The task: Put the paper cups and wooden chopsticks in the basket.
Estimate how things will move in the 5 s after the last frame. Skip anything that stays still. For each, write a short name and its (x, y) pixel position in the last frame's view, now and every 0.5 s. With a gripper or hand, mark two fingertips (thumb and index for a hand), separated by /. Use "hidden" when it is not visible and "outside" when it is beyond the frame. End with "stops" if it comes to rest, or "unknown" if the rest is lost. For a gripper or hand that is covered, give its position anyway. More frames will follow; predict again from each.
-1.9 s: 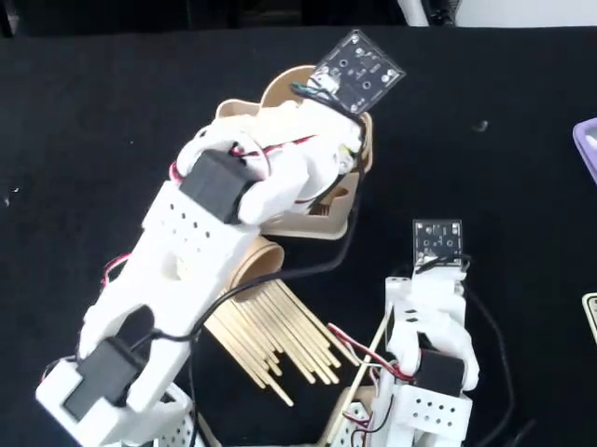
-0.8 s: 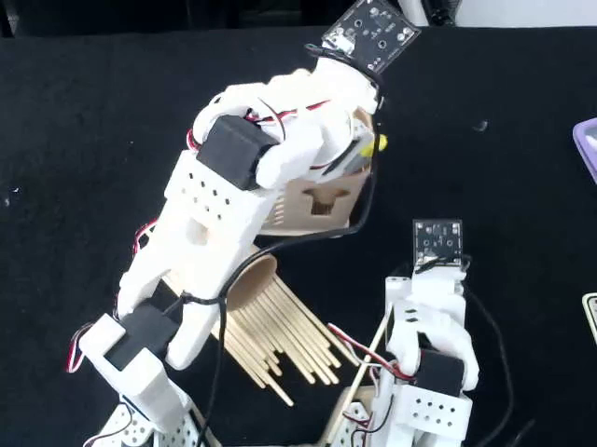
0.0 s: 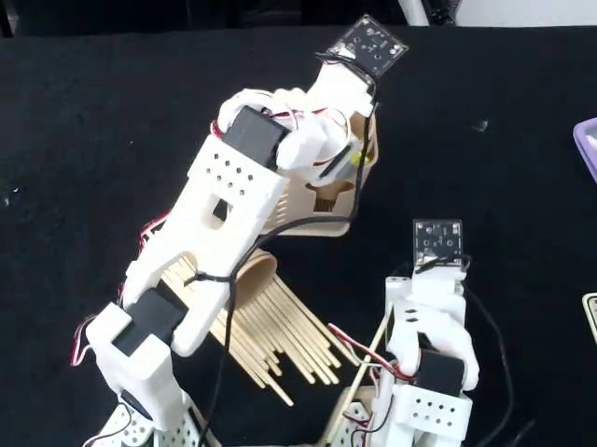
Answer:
beige plastic basket: (298, 166) (281, 159) (276, 158) (270, 157) (268, 156) (271, 160) (271, 160) (269, 157) (268, 156) (268, 156) (261, 141)
stack of brown paper cups: (332, 146) (316, 125) (308, 120) (300, 115) (297, 114) (301, 122) (304, 126) (299, 117) (297, 114) (297, 114) (288, 96)
left gripper: (303, 149)/(334, 172) (294, 143)/(319, 158) (277, 129)/(297, 140) (260, 115)/(274, 121) (264, 119)/(275, 123) (284, 140)/(293, 145) (285, 145)/(295, 152) (271, 118)/(295, 130) (220, 111)/(252, 129) (166, 120)/(198, 142) (179, 127)/(195, 139)

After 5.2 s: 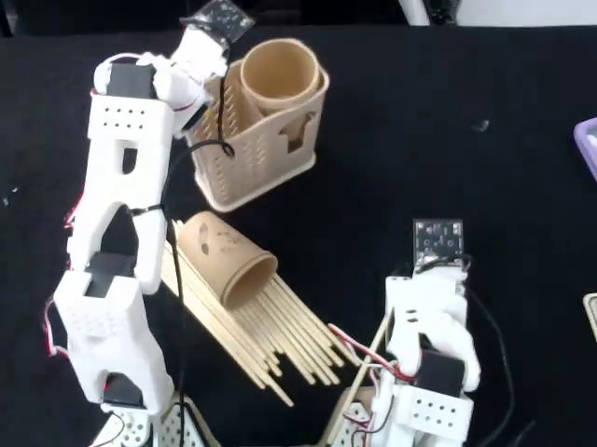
beige plastic basket: (257, 130) (272, 96) (245, 98) (222, 89) (217, 87) (226, 88) (238, 93) (252, 103) (265, 113) (282, 123) (288, 126)
stack of brown paper cups: (282, 84) (304, 67) (275, 67) (243, 41) (237, 34) (252, 41) (270, 55) (289, 71) (307, 87) (326, 98) (328, 108)
left gripper: (188, 127)/(197, 133) (203, 115)/(211, 121) (179, 116)/(187, 123) (164, 102)/(173, 108) (161, 97)/(170, 103) (168, 101)/(176, 107) (177, 107)/(184, 114) (188, 114)/(195, 121) (199, 120)/(206, 128) (212, 127)/(219, 135) (217, 128)/(223, 136)
right gripper: (407, 264)/(416, 264) (407, 264)/(416, 264) (404, 258)/(419, 257) (397, 243)/(428, 240) (406, 210)/(452, 205) (404, 107)/(466, 104) (397, 49)/(461, 47) (394, 46)/(451, 45) (391, 43)/(442, 43) (380, 55)/(426, 54) (371, 66)/(416, 63)
hand on the right: outside outside outside outside outside outside outside outside (431, 445)/(420, 438) (396, 445)/(377, 421) outside

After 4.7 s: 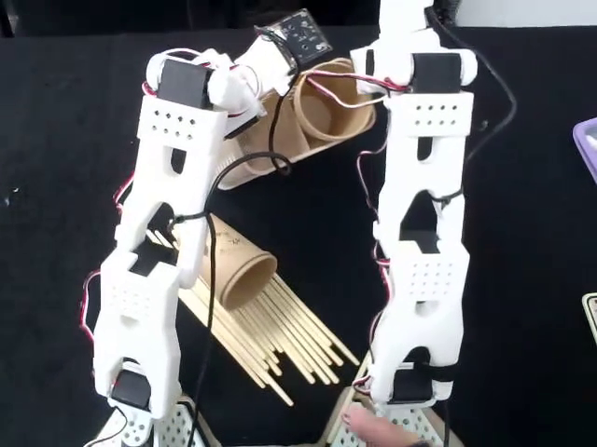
beige plastic basket: (290, 127) (287, 126) (286, 125) (285, 125) (285, 124) (286, 123) (287, 122) (292, 121) (295, 121) (292, 115) (285, 104)
stack of brown paper cups: (334, 101) (325, 114) (325, 108) (325, 103) (326, 100) (326, 101) (327, 101) (332, 104) (330, 109) (326, 106) (321, 97)
left gripper: (218, 130)/(225, 139) (215, 126)/(222, 134) (215, 126)/(222, 134) (215, 126)/(221, 134) (215, 126)/(221, 134) (215, 126)/(221, 134) (215, 126)/(221, 134) (219, 122)/(227, 129) (222, 121)/(231, 127) (216, 114)/(227, 119) (205, 101)/(219, 104)
right gripper: (373, 63)/(418, 61) (370, 67)/(414, 63) (373, 66)/(420, 62) (376, 66)/(426, 61) (373, 71)/(422, 65) (360, 85)/(404, 76) (347, 100)/(387, 88) (352, 111)/(379, 102) (362, 115)/(378, 111) (361, 114)/(372, 111) (353, 110)/(364, 107)

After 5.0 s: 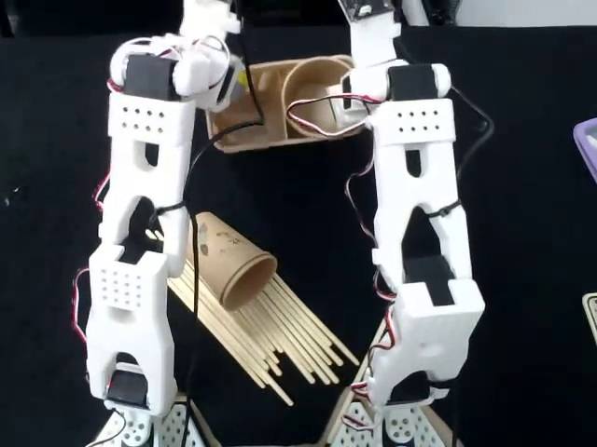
beige plastic basket: (285, 104) (280, 120) (284, 147) (285, 174) (285, 165) (286, 156) stops
stack of brown paper cups: (321, 97) (318, 106) (323, 133) (323, 163) (322, 145) (322, 127) stops
left gripper: (205, 101)/(219, 104) (202, 112)/(216, 116) (200, 145)/(215, 152) (202, 165)/(218, 173) (198, 146)/(220, 155) (194, 127)/(222, 136) (125, 102)/(172, 115) (69, 154)/(128, 168) (53, 271)/(90, 272) (42, 303)/(70, 297) (42, 308)/(69, 300)
right gripper: (353, 110)/(364, 107) (351, 112)/(362, 109) (360, 140)/(371, 137) (357, 170)/(369, 168) (350, 150)/(377, 144) (343, 130)/(384, 121) (351, 127)/(409, 97) (299, 217)/(350, 174) (252, 271)/(280, 221) (228, 271)/(238, 226) (224, 261)/(229, 233)

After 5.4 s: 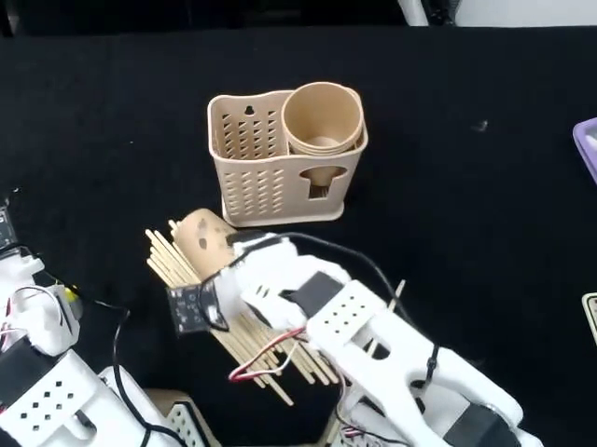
brown paper cup: (219, 257) (241, 270) (313, 232) (349, 114) (348, 61) (332, 75) (325, 98) (322, 113) (322, 115) stops
left gripper: (45, 310)/(70, 303) (47, 308)/(73, 301) (58, 300)/(89, 294) stops
right gripper: (224, 251)/(229, 239) (252, 253)/(258, 239) (329, 214)/(338, 194) (377, 95)/(388, 85) (380, 45)/(391, 39) (363, 62)/(374, 57) (358, 90)/(376, 84) (355, 110)/(389, 99) (341, 100)/(360, 94) (328, 86)/(340, 83) (353, 63)/(365, 59)

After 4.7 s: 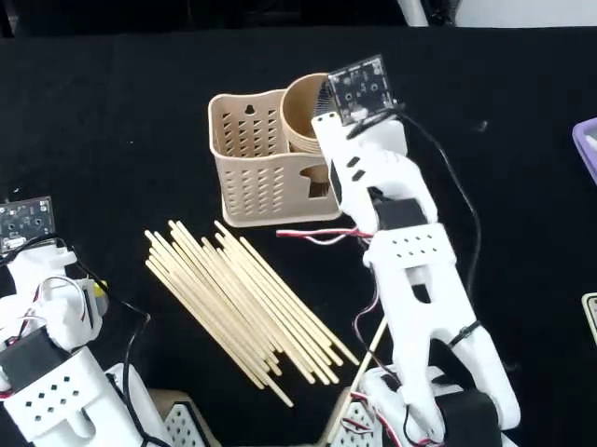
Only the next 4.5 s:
small bundle of wooden chopsticks: (285, 299) (285, 299) (285, 299) (285, 299) (285, 299) (285, 299) (285, 309) (286, 305) (296, 295) (285, 280)
left gripper: (61, 302)/(91, 296) (61, 302)/(91, 296) (82, 296)/(114, 298) stops
right gripper: (325, 81)/(336, 77) (371, 51)/(384, 47) (291, 256)/(308, 244) (280, 303)/(300, 284) (275, 312)/(298, 291) (272, 312)/(298, 291) (280, 312)/(291, 303) (283, 312)/(292, 303) (292, 302)/(301, 292) (286, 292)/(296, 282)

